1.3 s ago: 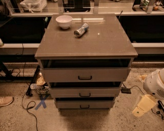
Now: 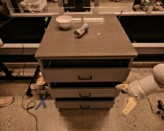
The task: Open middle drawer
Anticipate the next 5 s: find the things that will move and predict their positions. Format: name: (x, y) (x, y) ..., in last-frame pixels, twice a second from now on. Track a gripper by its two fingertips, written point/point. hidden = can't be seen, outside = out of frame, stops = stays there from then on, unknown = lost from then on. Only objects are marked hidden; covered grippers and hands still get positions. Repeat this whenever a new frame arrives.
robot gripper: (116, 87)/(124, 113) (115, 89)/(123, 115) (115, 91)/(122, 117) (114, 91)/(121, 117) (112, 91)/(120, 118) (106, 89)/(116, 116) (105, 88)/(116, 114) (104, 87)/(115, 113) (104, 87)/(114, 111) (104, 85)/(111, 109) (104, 84)/(109, 107)

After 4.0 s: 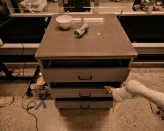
robot gripper: (104, 87)/(114, 111) (104, 85)/(111, 109) (104, 84)/(109, 107) (103, 86)/(107, 103) (103, 87)/(105, 99) (103, 89)/(104, 96) (103, 89)/(104, 96) (103, 89)/(104, 98) (103, 89)/(105, 103) (103, 87)/(105, 104) (102, 86)/(105, 105)

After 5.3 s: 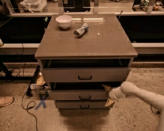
robot gripper: (102, 85)/(105, 106) (102, 88)/(103, 100) (102, 90)/(103, 99) (102, 90)/(103, 99) (103, 92)/(104, 100) (106, 93)/(106, 100) (106, 94)/(106, 101) (106, 93)/(107, 104) (106, 90)/(110, 113) (106, 89)/(110, 114) (105, 89)/(109, 112)

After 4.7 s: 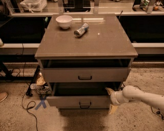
gray drawer with black handle: (85, 95) (85, 95) (85, 95) (85, 95) (85, 97) (85, 98) (85, 100) (85, 101) (85, 102) (85, 103) (85, 104)
robot gripper: (106, 88)/(109, 114) (105, 89)/(109, 112) (105, 89)/(108, 110) (106, 94)/(106, 104) (107, 97)/(108, 105) (108, 100)/(109, 108) (110, 103)/(110, 111) (110, 105)/(111, 114) (111, 108)/(111, 117) (112, 110)/(111, 119) (112, 112)/(112, 122)

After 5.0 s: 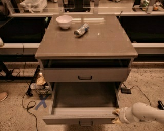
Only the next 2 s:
robot gripper: (112, 112)/(112, 122) (113, 111)/(112, 123) (114, 110)/(112, 125) (120, 101)/(117, 130) (130, 95)/(125, 126)

